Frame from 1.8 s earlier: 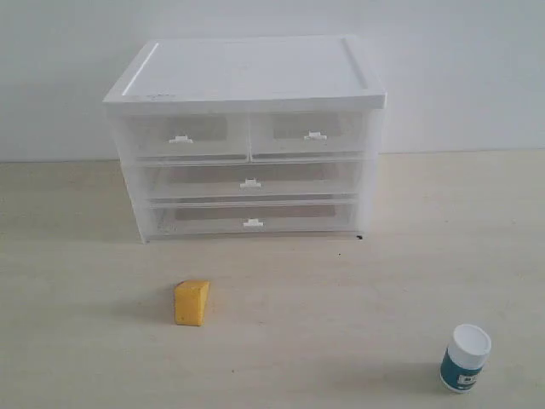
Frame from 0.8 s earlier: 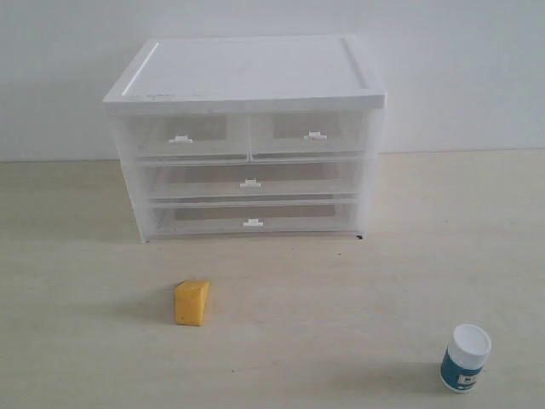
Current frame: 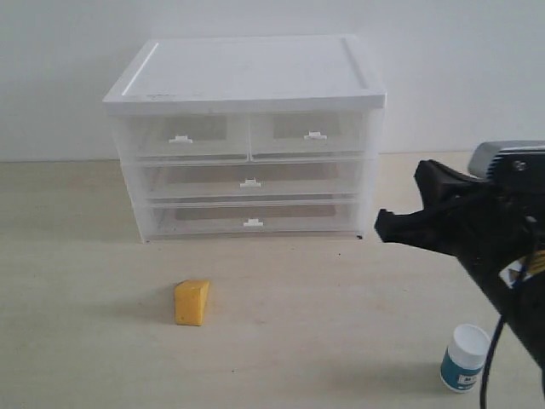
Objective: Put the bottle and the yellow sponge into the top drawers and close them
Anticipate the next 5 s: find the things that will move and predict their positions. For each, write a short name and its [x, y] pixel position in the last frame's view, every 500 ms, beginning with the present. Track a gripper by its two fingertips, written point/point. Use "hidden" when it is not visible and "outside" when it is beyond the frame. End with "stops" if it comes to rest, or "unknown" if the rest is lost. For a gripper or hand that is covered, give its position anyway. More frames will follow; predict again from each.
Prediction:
small clear plastic drawer: [311, 135] [311, 135] [311, 135] [311, 135] [312, 137] [316, 141] [320, 145] [322, 155] [321, 168] stops
robot's right gripper: [419, 170]/[419, 170] [337, 168]/[343, 167] [290, 165]/[340, 161] [290, 131]/[341, 129] [294, 138]/[344, 137] [304, 136]/[330, 135] [310, 144]/[332, 143] [317, 175]/[341, 173] [311, 196]/[336, 195] [294, 200]/[353, 198] [272, 259]/[334, 242]

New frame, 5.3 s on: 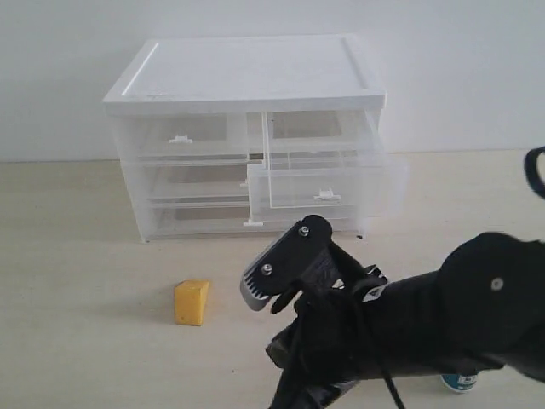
teal bottle with white cap: [465, 358] [465, 358] [465, 358] [465, 358] [465, 358] [465, 360] [442, 345] [405, 314] [362, 237] [331, 134] [319, 130]
robot's right gripper: [274, 346]/[275, 345] [461, 355]/[461, 355] [479, 306]/[484, 302] [452, 353]/[492, 325] [442, 363]/[482, 338] [451, 368]/[480, 349] [460, 371]/[484, 355] [411, 324]/[421, 298] [346, 231]/[345, 198] [331, 121]/[334, 96] [321, 141]/[325, 122]

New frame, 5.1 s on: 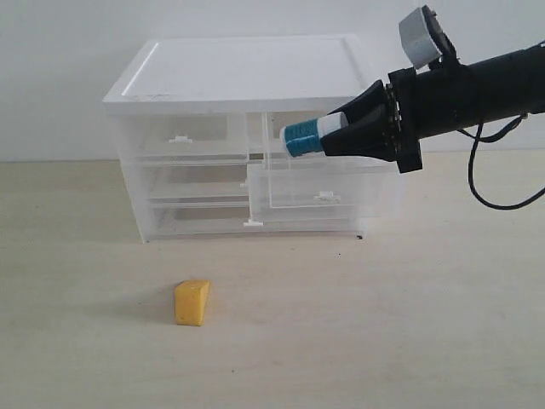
teal bottle with white cap: [317, 134] [334, 178] [336, 181] [336, 181] [336, 181] [336, 181] [336, 181] [336, 181] [336, 181] hidden hidden
small clear plastic drawer: [323, 171] [323, 171] [323, 171] [323, 171] [323, 171] [323, 171] [323, 171] [323, 171] [323, 171] [321, 165] [319, 154]
robot's right gripper: [321, 144]/[324, 125] [321, 142]/[337, 115] [351, 110]/[357, 103] [407, 88]/[407, 88] [416, 85]/[416, 85] [381, 159]/[381, 159] [397, 211]/[397, 211] [370, 223]/[370, 223] [342, 197]/[342, 197] [330, 167]/[330, 167] [313, 155]/[313, 155]

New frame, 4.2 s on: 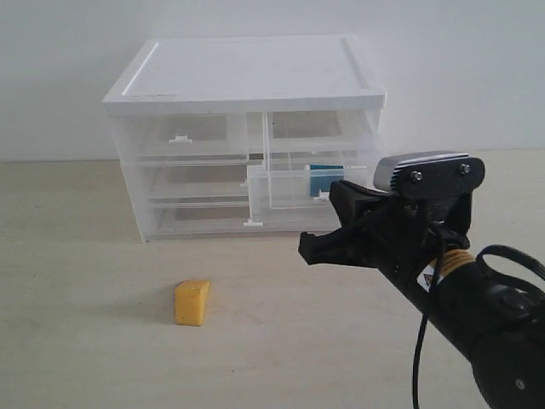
teal bottle with white cap: [336, 181] hidden hidden [330, 136] [328, 130] hidden [328, 130] stops
small clear plastic drawer: [323, 171] [320, 160] [318, 150] [315, 140] stops
robot's right gripper: [335, 189]/[335, 189] [328, 155]/[328, 155] [308, 138]/[308, 138] [323, 125]/[323, 125] [311, 118]/[311, 118] [299, 124]/[299, 124] [408, 144]/[408, 144] outside outside outside outside

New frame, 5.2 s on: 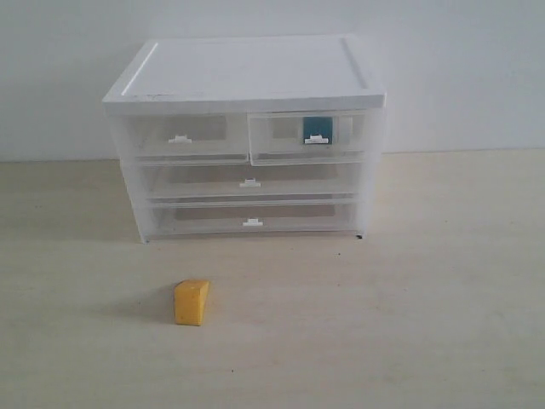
robot's left gripper: outside outside outside outside outside outside [88, 154]/[92, 155] [156, 143]/[160, 143] [157, 168]/[204, 172] [151, 155]/[207, 157] [143, 133]/[198, 132]

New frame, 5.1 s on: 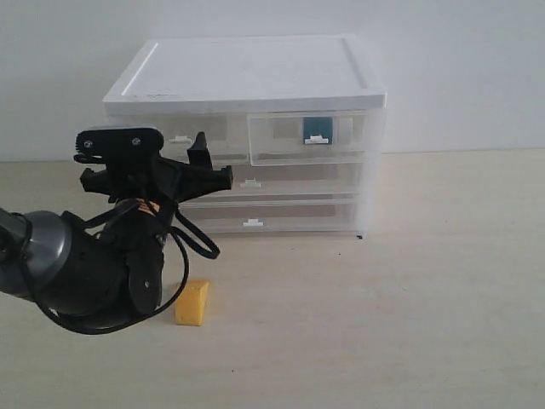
small clear plastic drawer: [184, 137] [184, 137] [184, 137] [182, 140] [178, 144] [170, 156] [163, 169] stops
robot's left gripper: [146, 138]/[200, 137] [156, 146]/[207, 147] [153, 142]/[204, 143] [166, 137]/[190, 138] [160, 144]/[186, 145] [148, 178]/[177, 179] [142, 178]/[186, 181] [131, 200]/[193, 203] [124, 239]/[187, 245] [127, 309]/[184, 332] [134, 291]/[202, 312]

